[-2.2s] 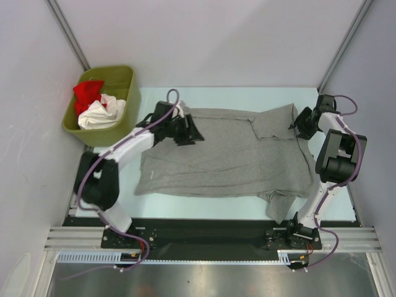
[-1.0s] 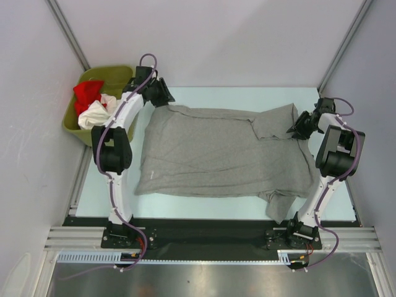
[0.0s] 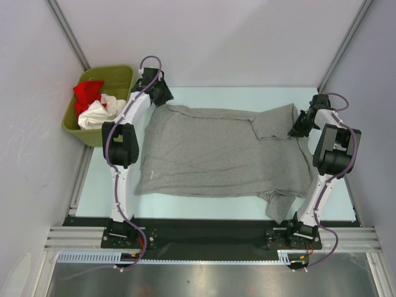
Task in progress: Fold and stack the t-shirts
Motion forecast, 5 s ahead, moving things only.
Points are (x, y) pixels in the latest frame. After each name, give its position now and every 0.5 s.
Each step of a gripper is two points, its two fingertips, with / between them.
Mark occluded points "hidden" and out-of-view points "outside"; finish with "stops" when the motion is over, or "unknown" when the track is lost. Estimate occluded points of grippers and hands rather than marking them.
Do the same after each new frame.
gray t-shirt: (228, 154) (228, 154) (228, 154) (228, 154) (228, 154) (228, 154) (228, 156) (229, 159) (230, 162) stops
robot's left gripper: (166, 102)/(173, 98) (161, 106)/(167, 102) (161, 106)/(166, 100) (163, 106)/(167, 101) (164, 106)/(166, 103) (162, 103)/(162, 103) (158, 101)/(158, 101) (150, 118)/(150, 118) (147, 134)/(147, 134) (147, 142)/(147, 142) (149, 144)/(149, 144)
robot's right gripper: (289, 134)/(291, 136) (293, 131)/(293, 131) (293, 129)/(293, 129) (295, 125)/(295, 125) (298, 124)/(298, 124) (299, 116)/(299, 116) (313, 105)/(313, 105) (312, 123)/(312, 123) (312, 130)/(312, 130) (313, 140)/(313, 140) (313, 147)/(313, 147)

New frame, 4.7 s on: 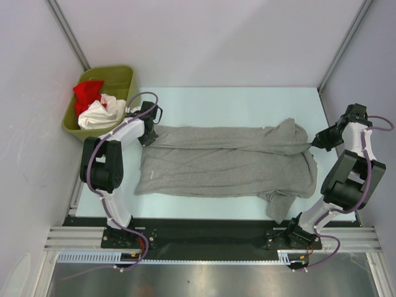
robot's left gripper: (148, 144)/(148, 144) (149, 146)/(149, 146) (148, 146)/(148, 146) (149, 146)/(149, 146) (146, 144)/(151, 142) (161, 132)/(164, 132) (171, 136)/(173, 136) (167, 139)/(170, 138) (167, 142)/(169, 141) stops
robot's right gripper: (312, 145)/(312, 145) (310, 151)/(310, 151) (311, 158)/(311, 158) (315, 150)/(315, 150) (314, 147)/(321, 154) (297, 111)/(308, 119) (291, 118)/(298, 122) (289, 123)/(294, 126) (296, 125)/(296, 125) (307, 136)/(307, 136) (309, 135)/(319, 142)

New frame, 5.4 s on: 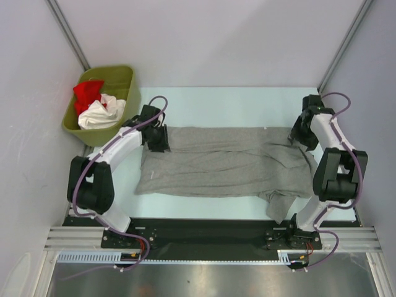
robot's right gripper: (295, 144)/(308, 150) (283, 158)/(290, 160) (277, 164)/(289, 165) (289, 143)/(300, 144) (289, 139)/(300, 142) (284, 145)/(289, 148) (285, 145)/(290, 148) (284, 148)/(284, 148) (284, 152)/(284, 152) (277, 161)/(277, 161) (274, 162)/(274, 163)

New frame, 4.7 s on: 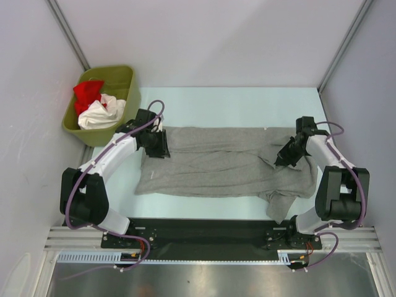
robot's left gripper: (165, 157)/(169, 156) (164, 157)/(169, 157) (182, 155)/(187, 154) (249, 168)/(253, 168) (259, 171)/(263, 170) (266, 173)/(266, 173) (264, 173)/(264, 173) (262, 173)/(262, 173) (257, 175)/(258, 175) (215, 138)/(221, 138) (165, 132)/(170, 130)
robot's right gripper: (276, 164)/(276, 164) (269, 167)/(269, 167) (283, 162)/(290, 171) (294, 162)/(305, 171) (294, 165)/(302, 171) (295, 166)/(297, 167) (298, 172)/(298, 172) (299, 174)/(299, 174) (297, 176)/(301, 183) (305, 131)/(317, 144) (303, 122)/(317, 132)

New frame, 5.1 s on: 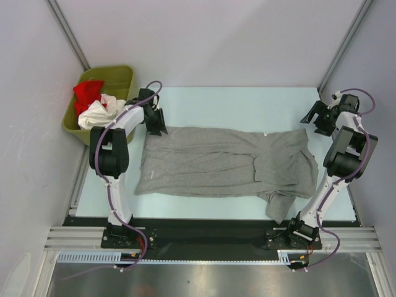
gray t-shirt: (230, 164) (230, 164) (230, 164) (231, 163) (233, 162) (233, 161) (234, 159) (238, 148) stops
robot's left gripper: (162, 135)/(167, 133) (161, 139)/(166, 137) (160, 139)/(165, 137) (160, 138)/(164, 136) (150, 123)/(157, 121) (149, 129)/(156, 128) (152, 124)/(152, 124) (152, 107)/(152, 107) (145, 108)/(152, 107) (145, 136)/(152, 133) (146, 170)/(154, 165)
robot's right gripper: (301, 122)/(314, 131) (298, 128)/(306, 134) (304, 134)/(304, 134) (310, 131)/(310, 131) (310, 127)/(310, 127) (311, 127)/(311, 127) (311, 125)/(311, 125) (311, 114)/(311, 114) (310, 109)/(319, 116) (304, 107)/(318, 119) (281, 159)/(294, 172)

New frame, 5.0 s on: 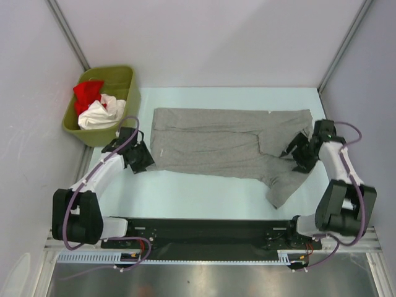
robot's left gripper: (146, 169)/(154, 164) (149, 175)/(155, 170) (153, 169)/(154, 167) (153, 168)/(153, 168) (152, 171)/(152, 171) (148, 173)/(148, 173) (148, 174)/(148, 174) (142, 175)/(149, 170) (143, 177)/(150, 172) (147, 172)/(147, 172) (147, 172)/(147, 172)
robot's right gripper: (281, 156)/(293, 169) (285, 183)/(293, 193) (293, 183)/(300, 194) (296, 184)/(301, 191) (298, 186)/(298, 186) (306, 190)/(306, 190) (310, 189)/(310, 189) (308, 182)/(308, 182) (308, 182)/(308, 182) (305, 177)/(311, 184) (304, 181)/(309, 187)

